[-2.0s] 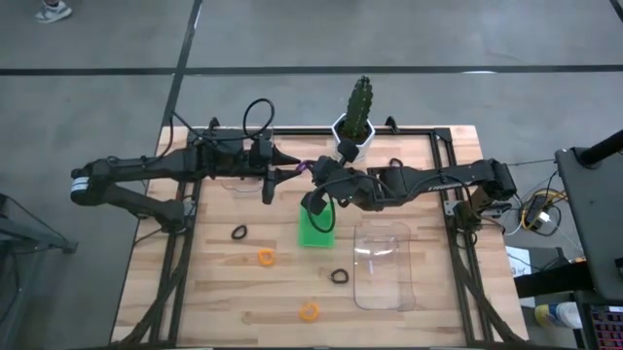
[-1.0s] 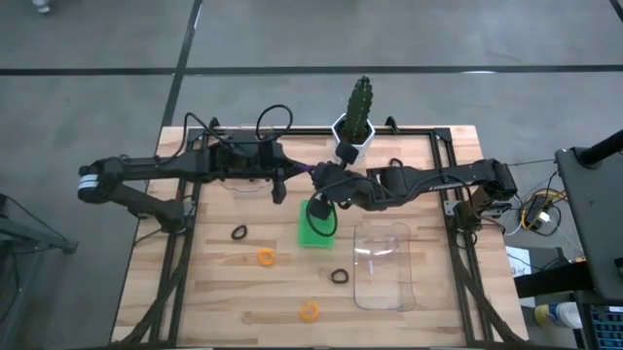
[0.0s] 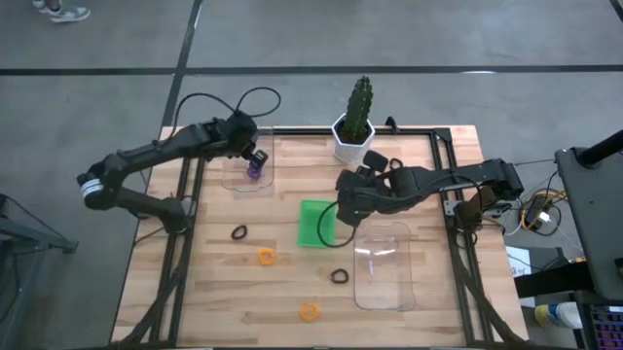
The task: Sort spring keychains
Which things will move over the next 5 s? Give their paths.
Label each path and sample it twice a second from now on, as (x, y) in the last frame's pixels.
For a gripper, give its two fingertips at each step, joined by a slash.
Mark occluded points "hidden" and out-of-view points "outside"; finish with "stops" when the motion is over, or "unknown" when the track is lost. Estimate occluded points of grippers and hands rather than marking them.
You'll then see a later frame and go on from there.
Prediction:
robot's left gripper: (253, 144)/(254, 145) (254, 162)/(255, 163) (251, 167)/(252, 167) (250, 166)/(253, 168) (250, 165)/(253, 167) (255, 134)/(259, 136) (235, 122)/(238, 124) (236, 126)/(240, 128) (242, 128)/(245, 129) stops
robot's right gripper: (345, 186)/(349, 177) (344, 191)/(348, 182) (345, 191)/(348, 183) (345, 191)/(349, 183) (345, 192)/(349, 183) (379, 166)/(384, 160) (409, 160)/(416, 156) (406, 172)/(416, 168) (401, 167)/(412, 165) (398, 167)/(409, 166) (397, 170)/(407, 169)

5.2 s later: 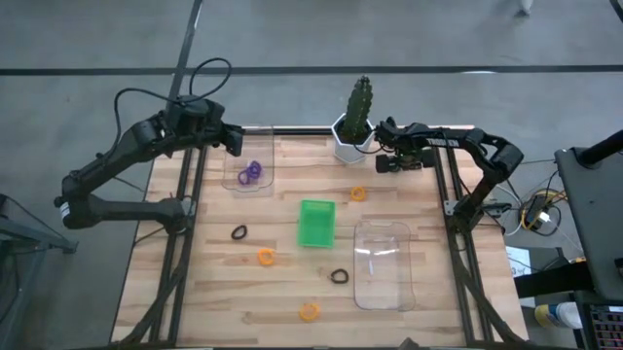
black spring keychain: (395, 165) (396, 167) (397, 169) (401, 171) (410, 174) (405, 176) (408, 183) (418, 192) (409, 207) (397, 240) hidden
robot's left gripper: (242, 128)/(245, 130) (242, 128)/(245, 130) (243, 129)/(246, 130) (243, 129)/(247, 131) (244, 131)/(247, 132) (245, 131)/(247, 132) (249, 133)/(252, 135) (253, 135)/(256, 137) stops
robot's right gripper: (397, 171)/(407, 170) (396, 164)/(407, 163) (398, 171)/(408, 169) (405, 175)/(412, 173) (414, 175)/(414, 175) (406, 172)/(406, 172) (409, 177)/(409, 177) (424, 185)/(424, 184) (406, 191)/(406, 191) (394, 237)/(394, 237) (394, 252)/(394, 252)

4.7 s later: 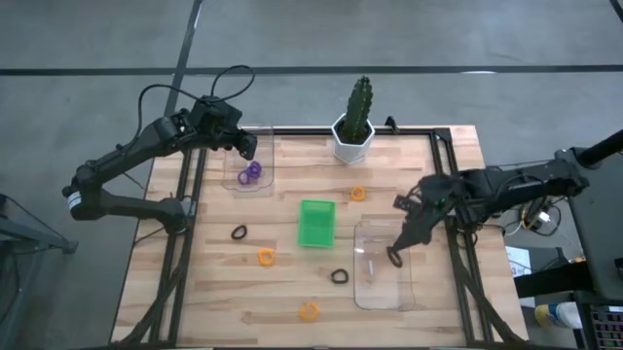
black spring keychain: (394, 257) hidden hidden hidden hidden hidden hidden (379, 253) stops
robot's left gripper: (254, 136)/(257, 138) (254, 135)/(257, 138) (254, 135)/(257, 138) (254, 135)/(257, 138) (252, 137)/(255, 139) (252, 138)/(255, 140) (258, 148)/(261, 151) (272, 192)/(273, 196) (257, 221)/(259, 224) (228, 229)/(231, 231) (234, 225)/(238, 227)
robot's right gripper: (392, 251)/(392, 251) (393, 249)/(393, 249) (388, 255)/(388, 254) (386, 252)/(386, 252) (385, 252)/(386, 252) (383, 253)/(387, 251) (369, 236)/(371, 232) (388, 206)/(390, 203) stops

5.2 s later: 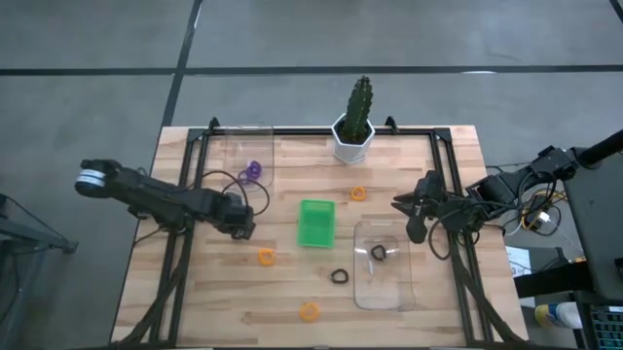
black spring keychain: (238, 232) hidden hidden hidden hidden (312, 184) (342, 180) (354, 179) (354, 181) stops
robot's left gripper: (233, 226)/(236, 227) (233, 227)/(237, 229) (234, 227)/(237, 229) (241, 227)/(241, 227) (272, 205)/(272, 205) (304, 182)/(305, 182) (341, 177)/(341, 177) (350, 180)/(350, 180) stops
robot's right gripper: (392, 204)/(393, 200) (391, 204)/(393, 200) (391, 204)/(393, 200) (391, 204)/(393, 200) (388, 204)/(389, 200) (377, 200)/(381, 189) (366, 188)/(373, 175) (364, 182)/(373, 170) (363, 182)/(370, 170) stops

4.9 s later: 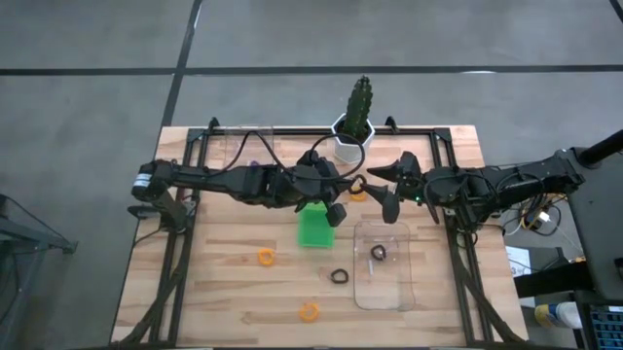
black spring keychain: (357, 184) (357, 184) (356, 184) (357, 184) (357, 186) (358, 187) (359, 188) (361, 191) (360, 194) (359, 197) (359, 199)
robot's left gripper: (351, 182)/(351, 182) (350, 182)/(351, 182) (350, 182)/(351, 183) (350, 182)/(350, 183) (353, 183)/(353, 183) (354, 185)/(354, 185) (352, 186)/(352, 186) (356, 190)/(356, 190) (352, 192)/(352, 192) stops

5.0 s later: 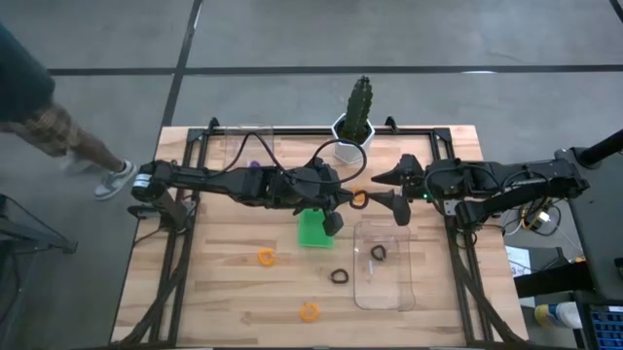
black spring keychain: (359, 199) (359, 200) (359, 202) (360, 201) (361, 200) (362, 203) (369, 209) (375, 216) (380, 223) (380, 235) (380, 247)
robot's left gripper: (353, 195)/(353, 195) (354, 196)/(354, 196) (354, 196)/(354, 196) (354, 196)/(354, 196) (355, 196)/(355, 196) (355, 196)/(355, 196) (355, 195)/(355, 197) (352, 194)/(355, 201) (316, 192)/(319, 200) (275, 185)/(280, 192) (247, 182)/(253, 187)
robot's right gripper: (367, 195)/(371, 181) (366, 196)/(369, 182) (368, 204)/(368, 188) (369, 208)/(368, 192) (364, 207)/(364, 192) (363, 203)/(363, 197) (363, 200)/(363, 199) (364, 200)/(363, 200) (387, 236)/(387, 236) (395, 250)/(394, 249) (388, 252)/(388, 252)

